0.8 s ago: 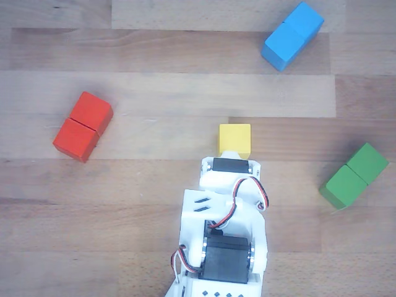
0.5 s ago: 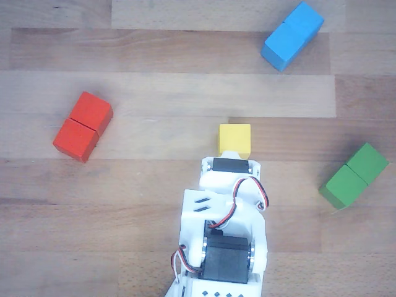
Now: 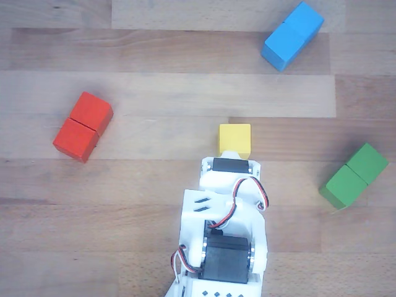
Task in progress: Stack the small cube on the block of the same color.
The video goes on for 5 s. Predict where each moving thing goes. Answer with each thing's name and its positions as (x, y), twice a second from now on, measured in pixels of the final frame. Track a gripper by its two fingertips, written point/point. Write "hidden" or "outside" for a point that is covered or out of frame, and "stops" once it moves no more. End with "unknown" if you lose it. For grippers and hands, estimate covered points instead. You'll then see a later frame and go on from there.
white robot gripper: (230, 152)/(230, 162) (230, 152)/(230, 162) (230, 152)/(230, 162) (231, 147)/(231, 157) (236, 123)/(235, 134) (242, 98)/(240, 110) (240, 113)/(240, 124) (251, 130)/(249, 139) (262, 131)/(260, 140) (240, 130)/(239, 138) (250, 131)/(249, 140)

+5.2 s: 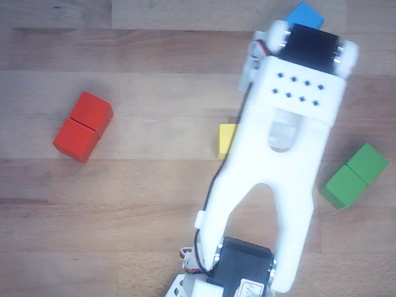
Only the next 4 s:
white robot gripper: (267, 133)/(265, 142) (219, 127)/(220, 135) (244, 119)/(243, 129) (238, 140)/(237, 151) (230, 139)/(229, 151) (223, 134)/(223, 148) (225, 142)/(225, 154) (225, 150)/(225, 160) (225, 153)/(225, 163)

